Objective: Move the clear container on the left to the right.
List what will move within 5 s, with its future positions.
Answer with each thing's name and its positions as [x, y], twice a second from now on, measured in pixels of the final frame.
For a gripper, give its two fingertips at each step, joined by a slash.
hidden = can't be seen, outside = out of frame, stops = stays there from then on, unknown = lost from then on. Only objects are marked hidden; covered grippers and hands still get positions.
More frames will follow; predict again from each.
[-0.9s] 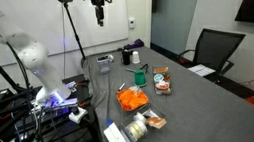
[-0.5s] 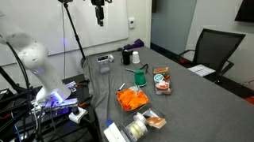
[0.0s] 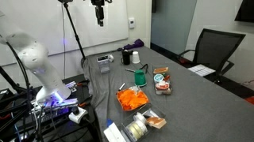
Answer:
gripper: [102, 26]/[100, 24] [102, 26]/[100, 24] [109, 36]/[105, 34] [110, 47]/[105, 43] [108, 50]/[104, 46] [108, 51]/[104, 47] [108, 60]/[105, 56] [107, 64]/[104, 60] [109, 64]/[105, 60] [108, 65]/[105, 61] [108, 66]/[105, 62]

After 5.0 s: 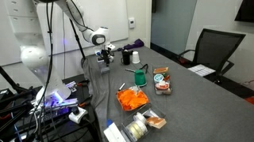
clear plastic container: [104, 67] [104, 67] [104, 67] [104, 67] [106, 66] [106, 67] [107, 71] [107, 77] [108, 82] [108, 86] [108, 86]
gripper: [108, 66]/[105, 62] [107, 68]/[105, 64] [107, 70]/[105, 68] [106, 70]/[106, 69] [107, 68]/[107, 67] [111, 67]/[111, 66] [109, 74]/[109, 74] [110, 81]/[109, 81] [110, 85]/[109, 84] [111, 82]/[107, 78] [110, 73]/[105, 69]

